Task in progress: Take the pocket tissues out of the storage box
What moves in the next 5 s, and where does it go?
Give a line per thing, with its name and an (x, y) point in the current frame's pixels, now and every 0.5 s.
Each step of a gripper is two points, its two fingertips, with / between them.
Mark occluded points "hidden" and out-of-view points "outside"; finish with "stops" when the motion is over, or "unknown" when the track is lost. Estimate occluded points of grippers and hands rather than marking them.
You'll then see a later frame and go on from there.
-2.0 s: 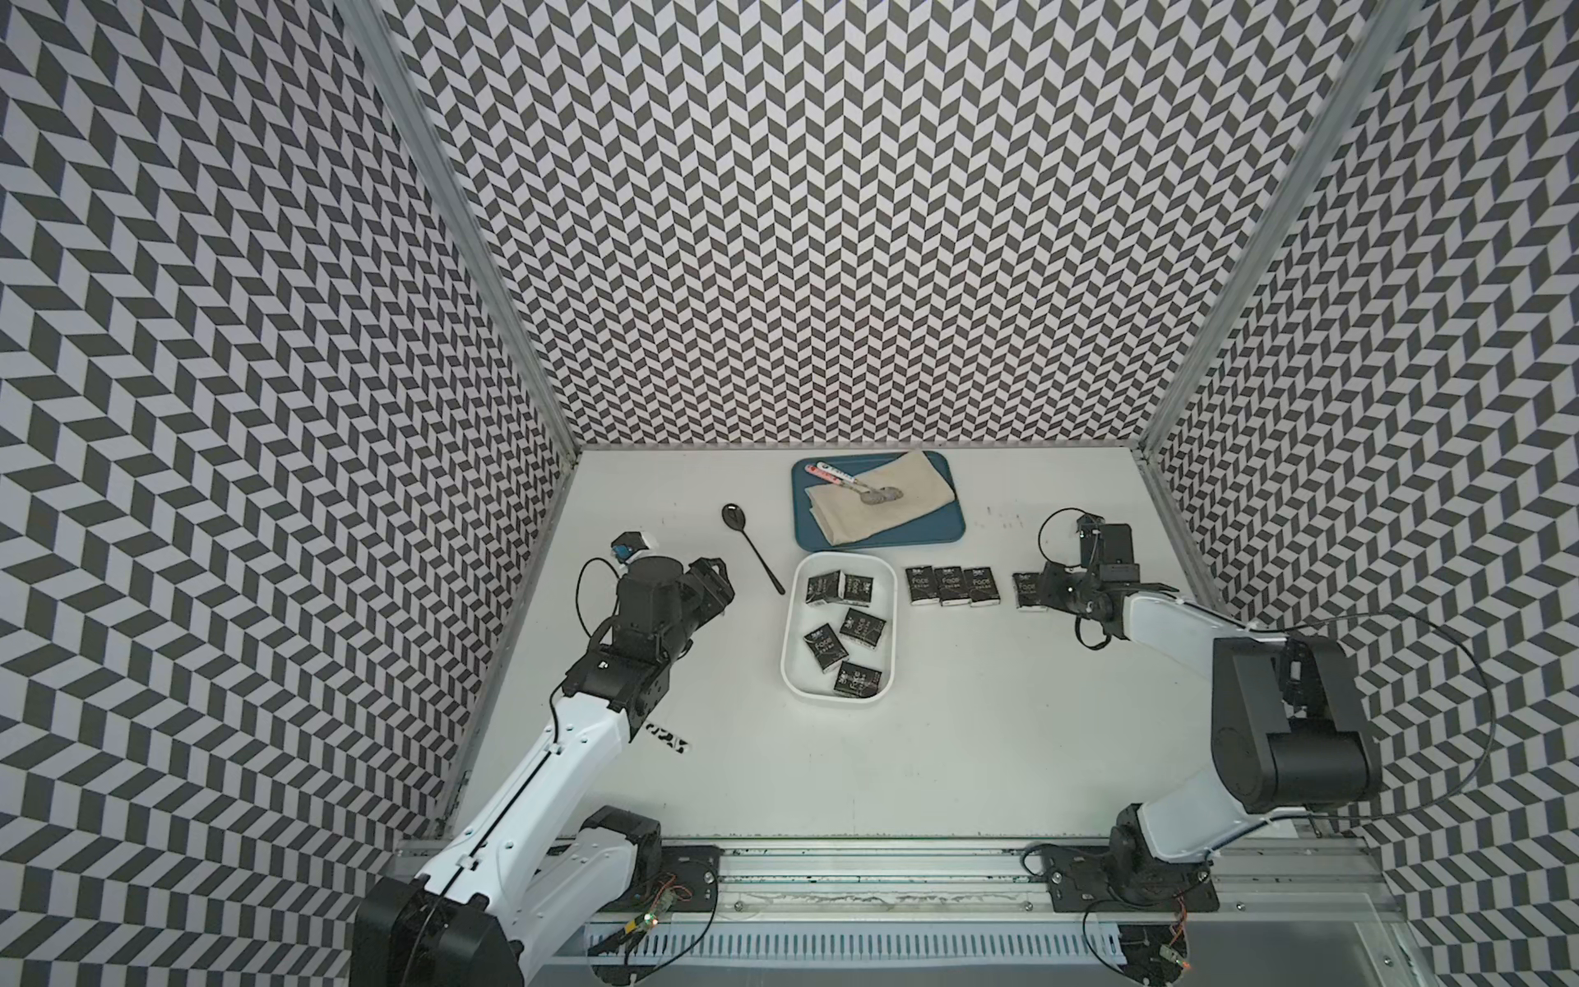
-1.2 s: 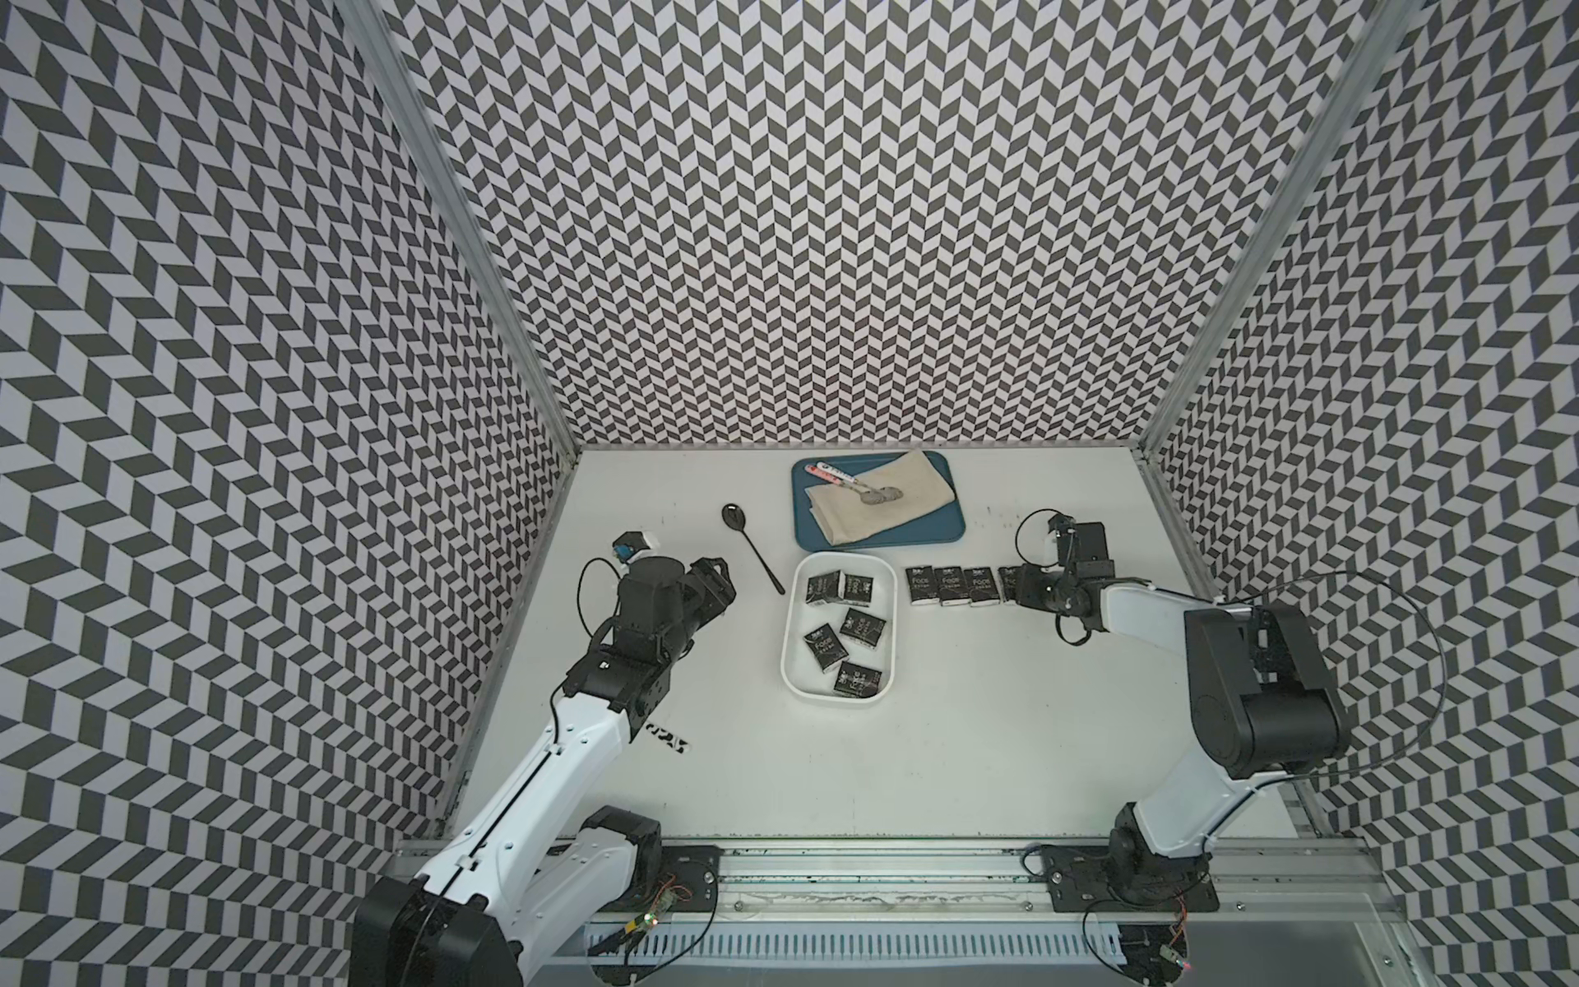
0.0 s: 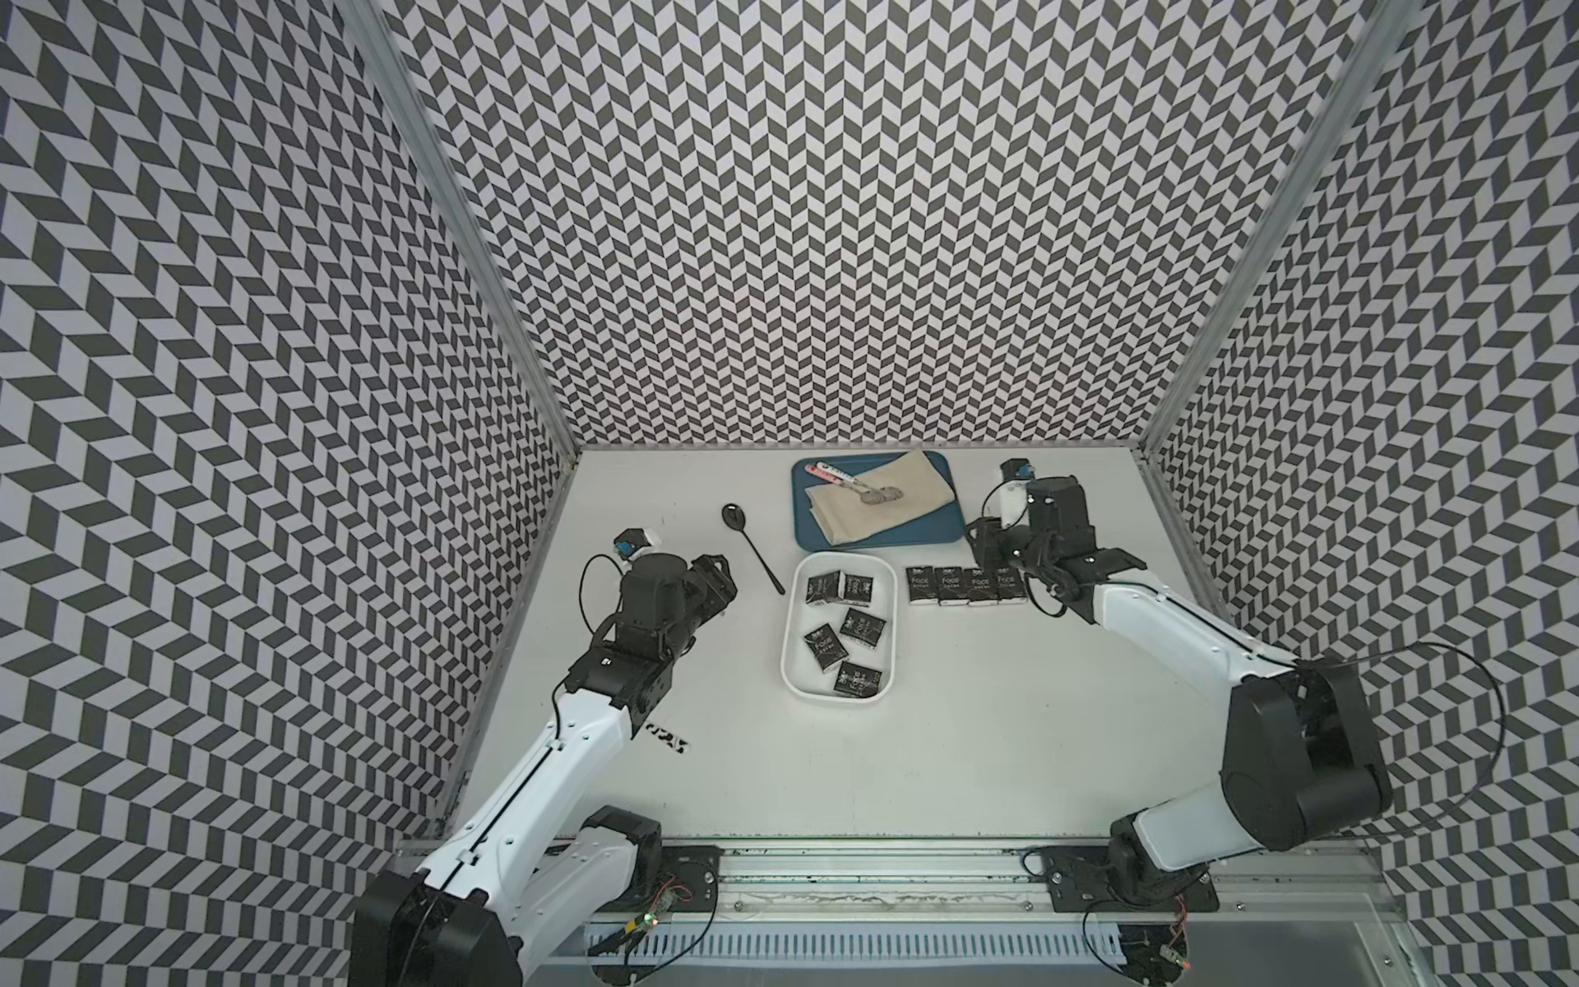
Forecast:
black pocket tissue pack: (824, 587) (824, 587) (824, 587) (824, 588) (822, 589) (838, 591) (902, 604) (952, 620) (950, 642) stops
robot's right gripper: (963, 531)/(984, 529) (847, 576)/(865, 568) (833, 585)/(854, 579) (829, 584)/(850, 580) (828, 583)/(837, 581) (837, 571)/(842, 570) (938, 560)/(944, 559) (960, 616)/(966, 616) (956, 630)/(971, 630) (943, 621)/(961, 619) (938, 622)/(956, 620)

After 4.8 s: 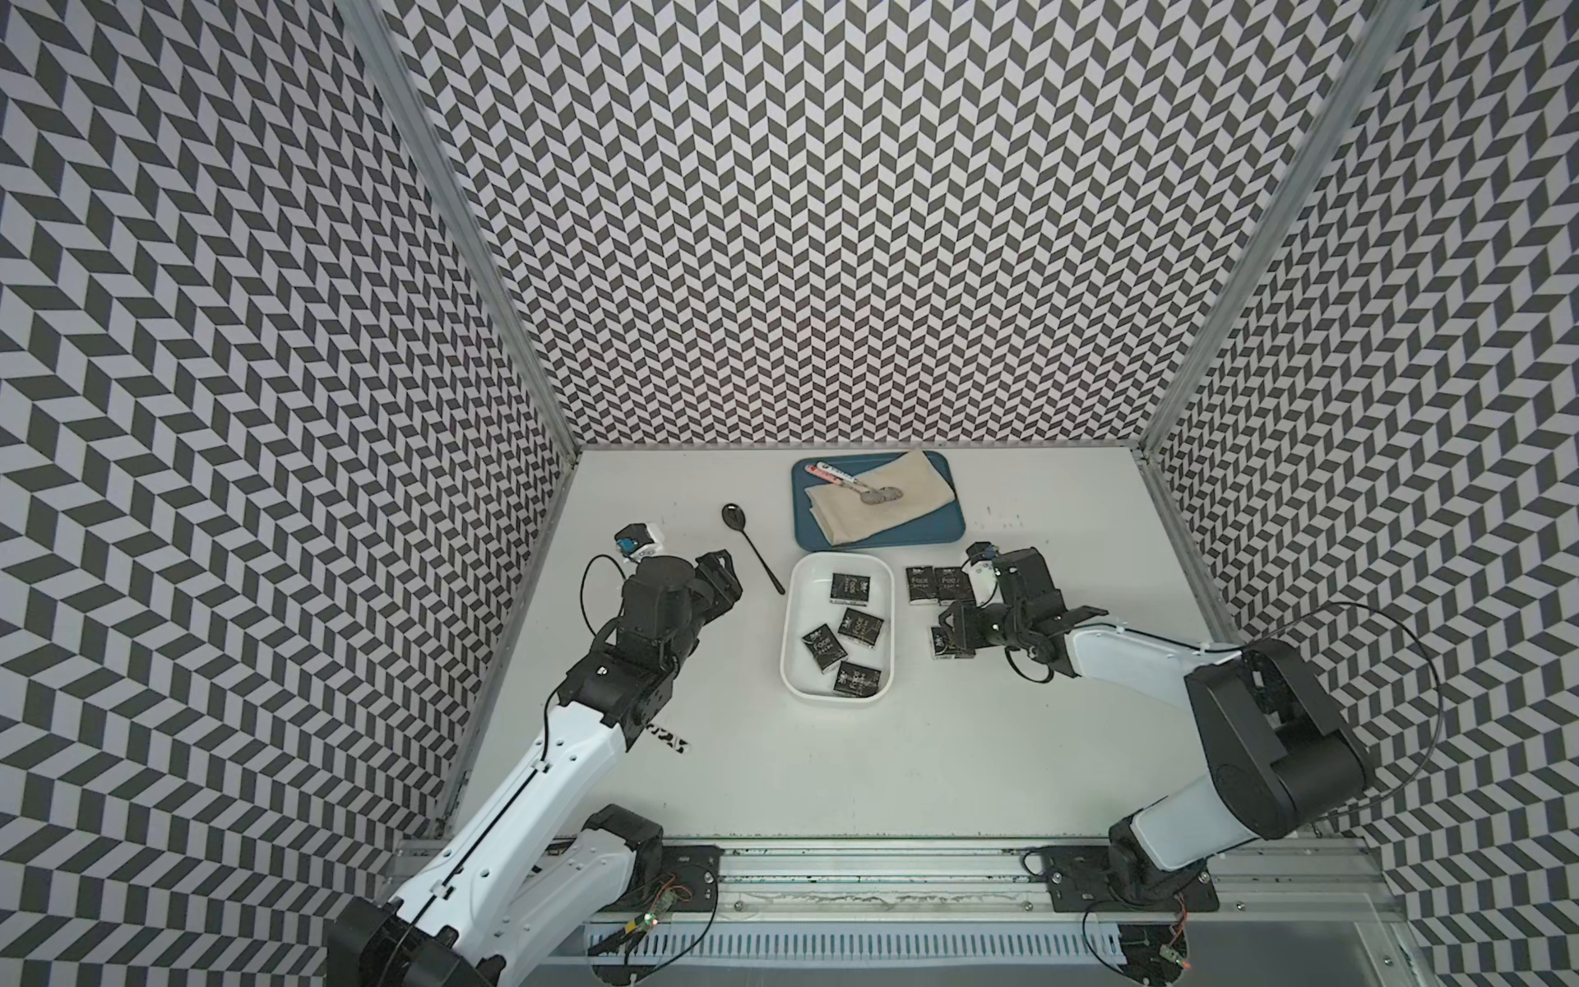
robot's right gripper: (938, 621)/(957, 619) (940, 631)/(959, 628) (944, 627)/(964, 624) (947, 628)/(966, 627) (942, 652)/(961, 650) (939, 660)/(952, 658) (937, 649)/(941, 649) (947, 637)/(951, 638) (942, 628)/(947, 630) stops

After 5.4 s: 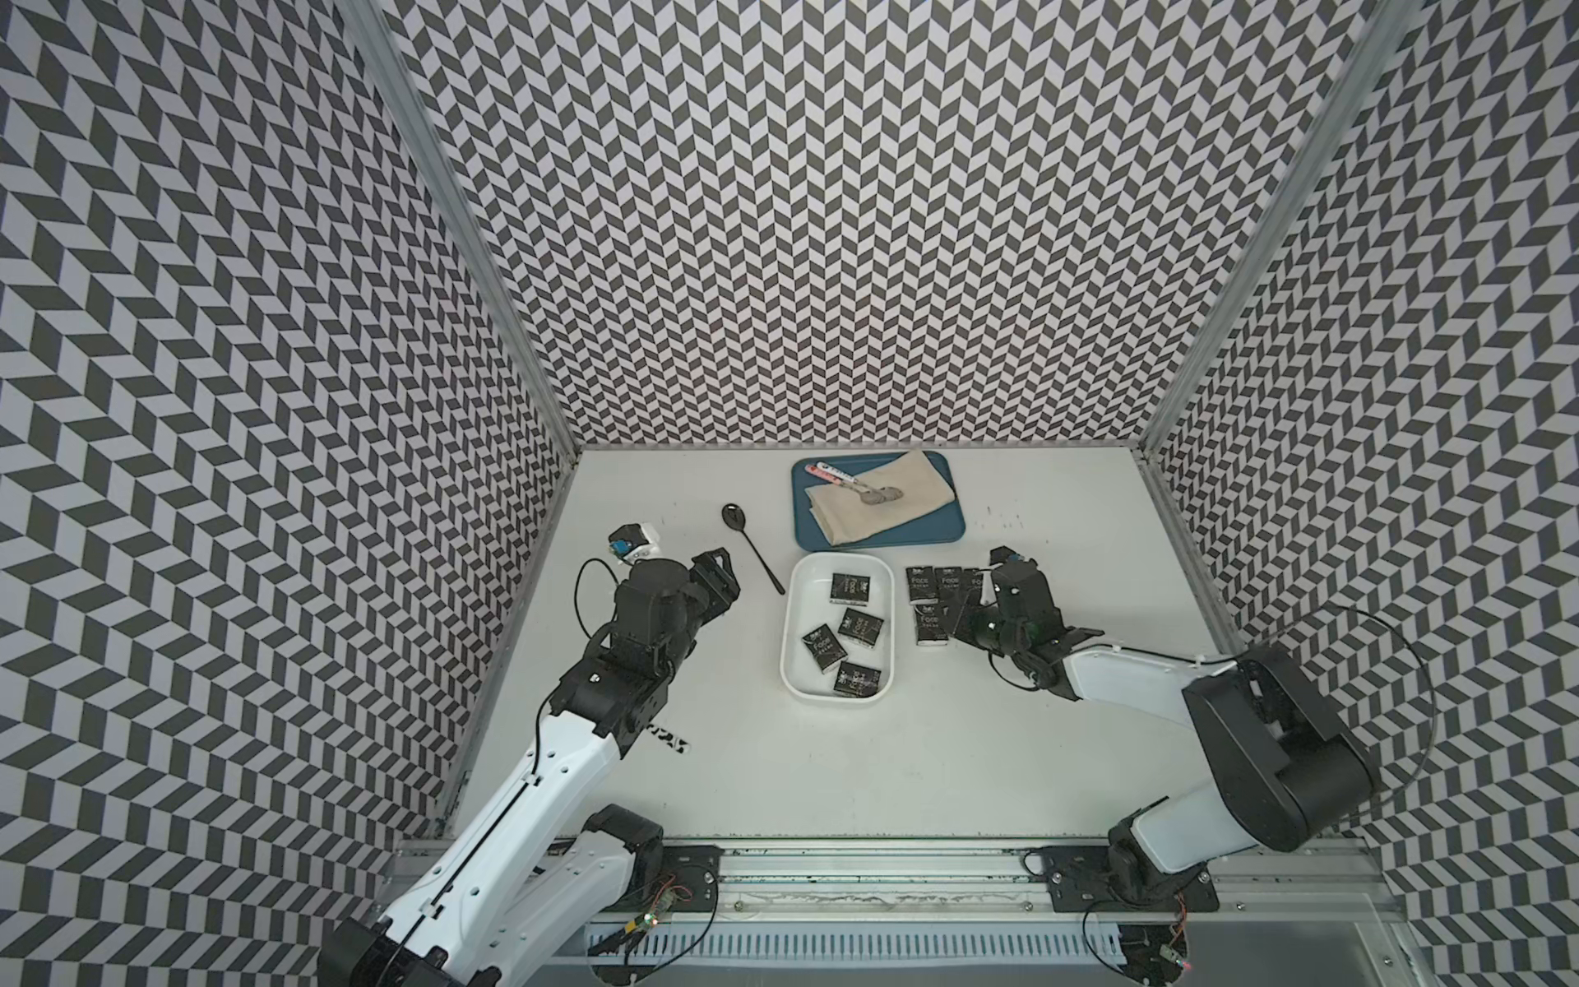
black pocket tissue pack: (824, 646) (824, 646) (824, 646) (824, 646) (821, 646) (847, 615) (928, 608) (967, 624) stops
robot's right gripper: (935, 609)/(946, 614) (875, 586)/(892, 583) (818, 619)/(837, 606) (818, 651)/(837, 636) (819, 649)/(825, 646) (837, 621)/(842, 619) (954, 589)/(959, 589) (971, 628)/(981, 630) stops

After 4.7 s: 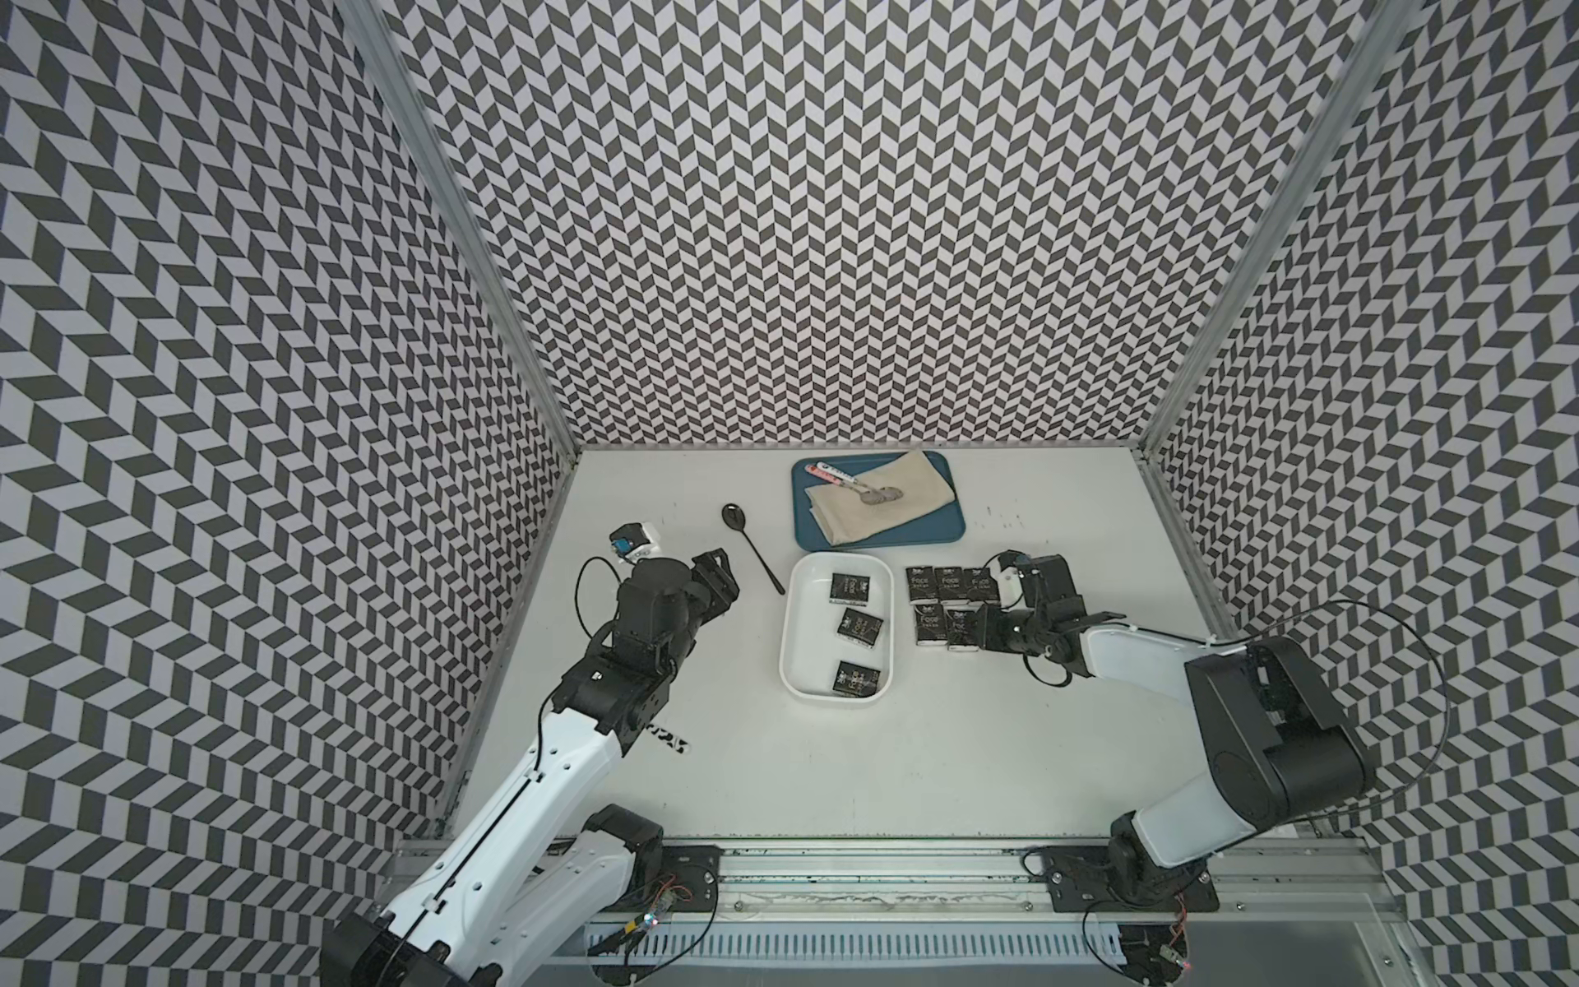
black pocket tissue pack: (861, 627) (861, 627) (861, 627) (861, 627) (861, 627) hidden hidden (935, 572) (992, 611) (1003, 631) (1002, 644)
robot's left gripper: (688, 576)/(724, 553) (688, 576)/(724, 553) (686, 575)/(723, 552) (686, 575)/(723, 553) (672, 567)/(711, 544) (668, 568)/(707, 544) (661, 565)/(700, 541) (667, 560)/(706, 537) (673, 553)/(712, 530) (675, 549)/(713, 527) (691, 542)/(730, 521)
robot's right gripper: (966, 627)/(978, 628) (964, 621)/(976, 622) (965, 613)/(980, 615) (880, 574)/(899, 569) (833, 635)/(852, 617) (843, 643)/(860, 625) (845, 631)/(850, 625) (861, 578)/(865, 575) (988, 598)/(996, 597) (991, 633)/(1009, 634) (1003, 621)/(1026, 626)

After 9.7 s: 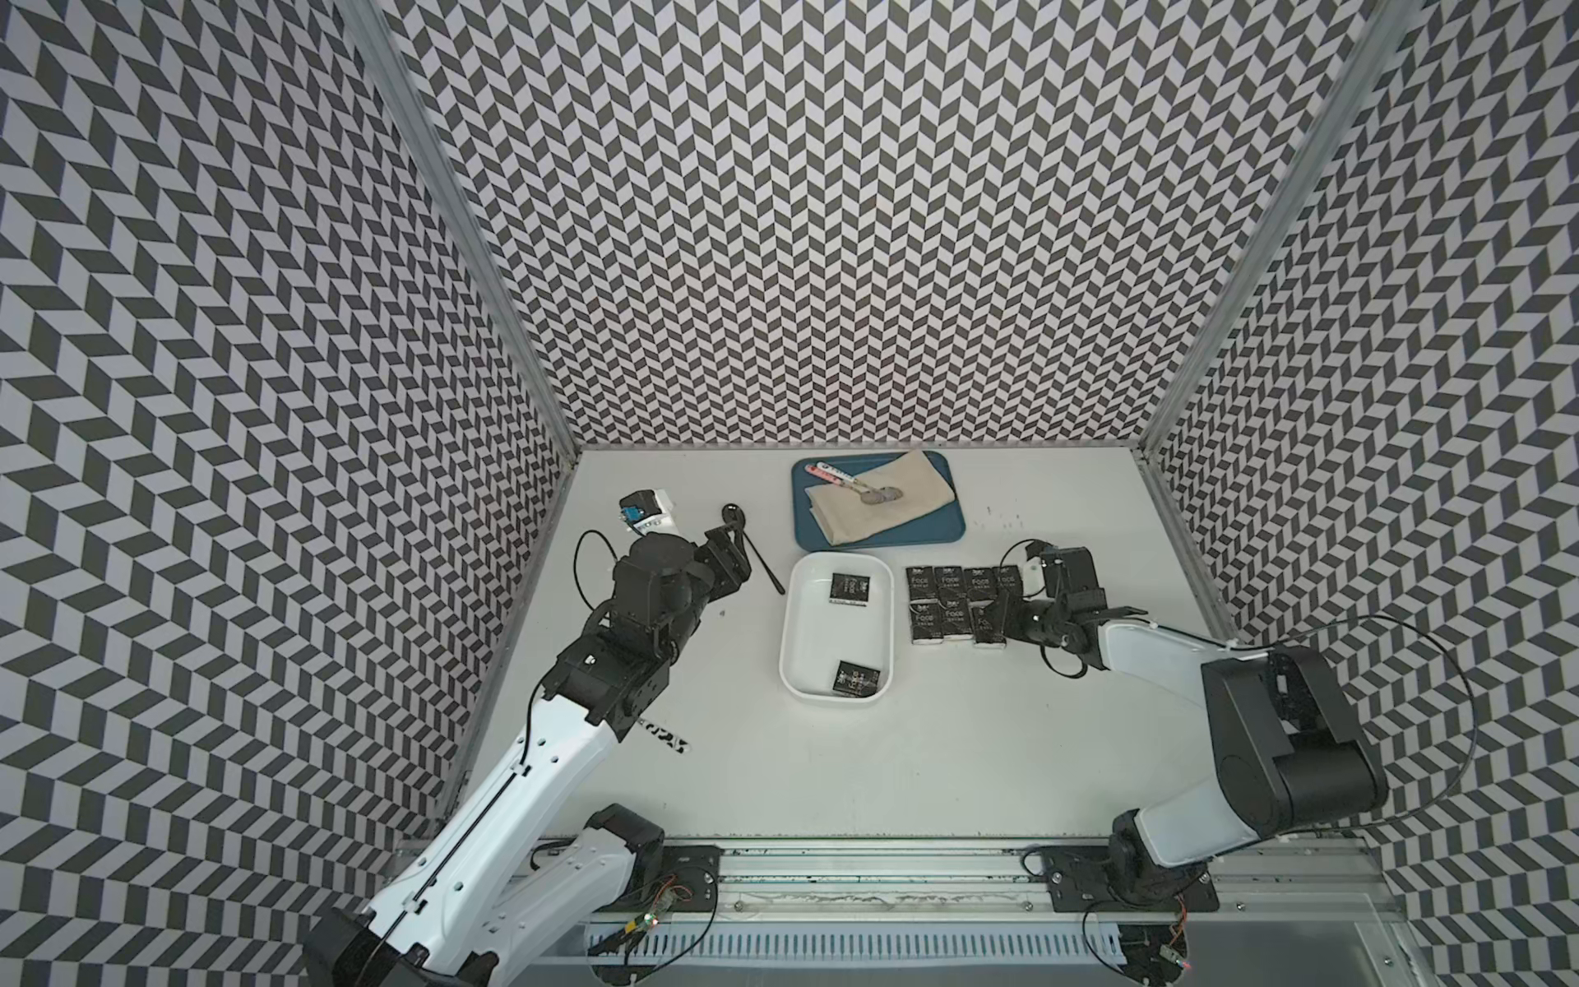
robot's right gripper: (985, 612)/(1003, 616) (988, 609)/(1006, 614) (991, 626)/(1009, 630) (990, 625)/(1007, 629) (990, 620)/(1006, 624) (964, 561)/(982, 562) (843, 598)/(862, 581) (842, 604)/(857, 584) (843, 607)/(855, 587) (843, 594)/(845, 591) (833, 572)/(834, 571)

